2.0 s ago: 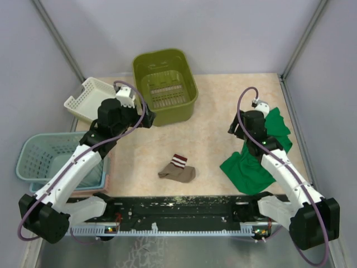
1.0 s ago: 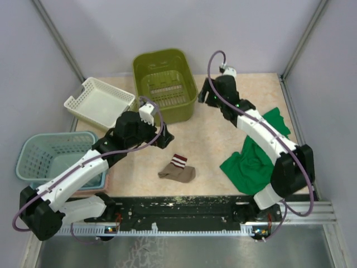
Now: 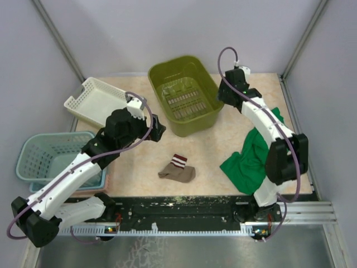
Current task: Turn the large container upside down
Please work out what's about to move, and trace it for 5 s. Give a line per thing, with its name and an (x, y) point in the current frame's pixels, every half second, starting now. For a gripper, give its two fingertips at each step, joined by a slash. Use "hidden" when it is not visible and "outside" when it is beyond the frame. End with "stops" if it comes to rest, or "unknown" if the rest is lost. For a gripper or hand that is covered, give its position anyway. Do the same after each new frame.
large olive-green tub: (186, 95) (186, 95) (186, 95) (186, 94) (184, 94) (190, 94) (191, 98) (193, 94) (199, 95) (206, 98) (208, 103)
robot's left gripper: (146, 122)/(164, 126) (127, 114)/(145, 110) (125, 118)/(142, 113) (127, 120)/(144, 116) (132, 116)/(149, 115) (141, 113)/(156, 115) (155, 121)/(164, 123) (162, 130)/(167, 129) (160, 125)/(166, 127) stops
robot's right gripper: (219, 98)/(232, 101) (175, 99)/(189, 95) (161, 116)/(172, 111) (166, 116)/(167, 115) (179, 99)/(181, 99) (193, 95)/(193, 96) (203, 97)/(203, 98) (209, 95)/(209, 96) (224, 97)/(223, 98) (234, 105)/(232, 113) (238, 112)/(244, 122)

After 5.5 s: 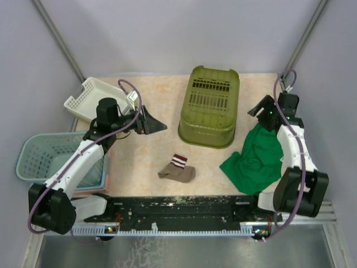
large olive-green tub: (210, 107) (210, 107) (245, 104) (246, 104) (246, 104) (265, 103) (266, 103) (266, 103) (274, 102) (275, 102) (278, 101)
green cloth: (258, 155) (258, 155) (266, 157) (268, 157) (268, 157) (278, 157) (278, 157) (278, 157) (281, 156) stops
robot's left gripper: (159, 126)/(167, 127) (175, 112)/(186, 108) (217, 104)/(227, 102) (171, 83)/(185, 84) (141, 102)/(158, 102) (140, 108)/(158, 108) (138, 110)/(156, 108) (127, 106)/(146, 103) (124, 108)/(142, 104) stops
robot's right gripper: (248, 113)/(259, 122) (243, 101)/(258, 108) (256, 111)/(274, 119) (233, 112)/(250, 117) (195, 99)/(213, 100) (219, 97)/(236, 100) (218, 96)/(236, 97) (207, 107)/(226, 107) (227, 114)/(245, 114) (220, 103)/(239, 104) (233, 105)/(251, 105)

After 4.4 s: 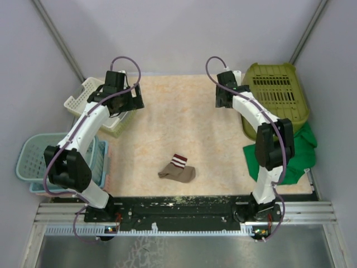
white perforated basket: (100, 104) (100, 104) (100, 104) (100, 104) (102, 105) (105, 109) (113, 80) (168, 89) (205, 105) (209, 115) (199, 121)
light green perforated basket: (104, 111) (104, 111) (104, 111) (104, 111) (105, 112) (109, 115) (112, 112) stops
robot's left gripper: (125, 109)/(143, 105) (125, 109)/(143, 105) (124, 108)/(142, 104) (120, 100)/(136, 97) (128, 106)/(137, 106) (135, 100)/(136, 100) (130, 72)/(131, 72) (187, 76)/(188, 76) (206, 84)/(206, 84) (201, 94)/(201, 94) (177, 107)/(178, 95)
robot's right gripper: (223, 105)/(242, 106) (232, 105)/(250, 105) (223, 102)/(242, 101) (208, 115)/(227, 115) (212, 123)/(232, 124) (212, 125)/(231, 126) (213, 125)/(232, 127) (252, 98)/(275, 106) (264, 99)/(288, 108) (261, 100)/(285, 108) (249, 109)/(272, 115)

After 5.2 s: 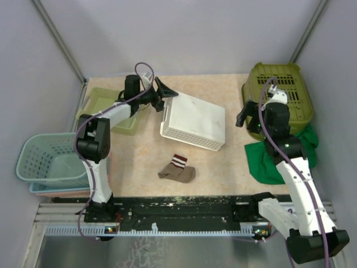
white perforated basket: (194, 121) (194, 125) (199, 125) (194, 114) (196, 124) (197, 125) (201, 125) (205, 121) (201, 100) (202, 92) (203, 85)
robot's left gripper: (172, 105)/(178, 94) (168, 109)/(179, 102) (172, 107)/(185, 104) (162, 98)/(178, 99) (157, 102)/(173, 103) (159, 111)/(174, 110) (171, 134)/(184, 131) (167, 104)/(181, 101) (142, 105)/(160, 103) (135, 109)/(154, 108) (132, 112)/(151, 111)
robot's right gripper: (238, 115)/(259, 121) (201, 140)/(219, 139) (205, 150)/(223, 151) (215, 138)/(233, 142) (216, 133)/(234, 137) (216, 133)/(234, 137) (216, 143)/(233, 145) (206, 149)/(218, 150) (202, 109)/(210, 111) (193, 112)/(202, 114) (206, 98)/(214, 102)

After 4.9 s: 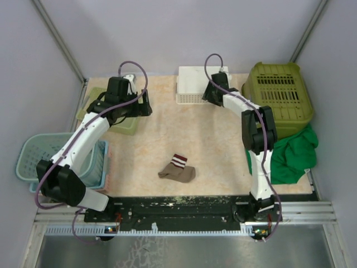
light green perforated basket: (111, 111) (111, 111) (114, 112) (142, 106) (188, 106) (207, 115) (203, 121) (197, 123) (195, 123) (183, 119) (167, 121)
robot's left gripper: (132, 112)/(151, 111) (129, 111)/(147, 110) (140, 117)/(146, 117) (163, 108)/(164, 107) (185, 99)/(185, 98) (203, 104)/(202, 103) (195, 117)/(191, 108) (180, 123)/(187, 115) (175, 124)/(186, 119) (166, 110)/(178, 107) (141, 110)/(152, 101)
robot's right gripper: (203, 99)/(211, 102) (206, 109)/(216, 112) (218, 115)/(231, 118) (226, 117)/(240, 121) (242, 103)/(258, 109) (246, 105)/(262, 111) (246, 105)/(262, 111) (242, 108)/(258, 113) (230, 113)/(246, 117) stops

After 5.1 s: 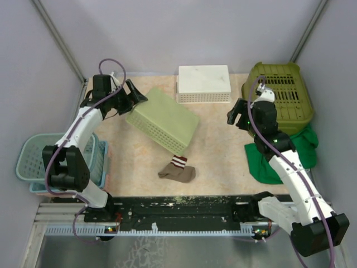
light green perforated basket: (163, 121) (167, 133) (178, 137) (210, 148) (212, 147) (215, 129) (215, 121) (215, 121) (216, 121) (216, 130) (216, 131)
brown sock with striped cuff: (177, 170) (178, 170) (178, 171) (179, 170) (180, 170) (193, 159) (199, 155) (203, 156) (208, 158) (221, 164) (221, 164)
robot's left gripper: (133, 108)/(146, 99) (129, 118)/(138, 106) (150, 128)/(162, 120) (183, 131)/(192, 123) (169, 107)/(181, 101) (123, 98)/(141, 92) (98, 117)/(117, 108) (100, 121)/(119, 113) (101, 122)/(120, 113) (100, 123)/(119, 114) (87, 129)/(105, 117)
robot's right gripper: (229, 113)/(245, 117) (229, 113)/(245, 117) (217, 129)/(231, 132) (216, 144)/(230, 146) (199, 176)/(211, 172) (204, 150)/(218, 148) (198, 135)/(212, 134) (182, 153)/(195, 149) (186, 161)/(199, 158) (205, 164)/(220, 163) (197, 143)/(212, 142)

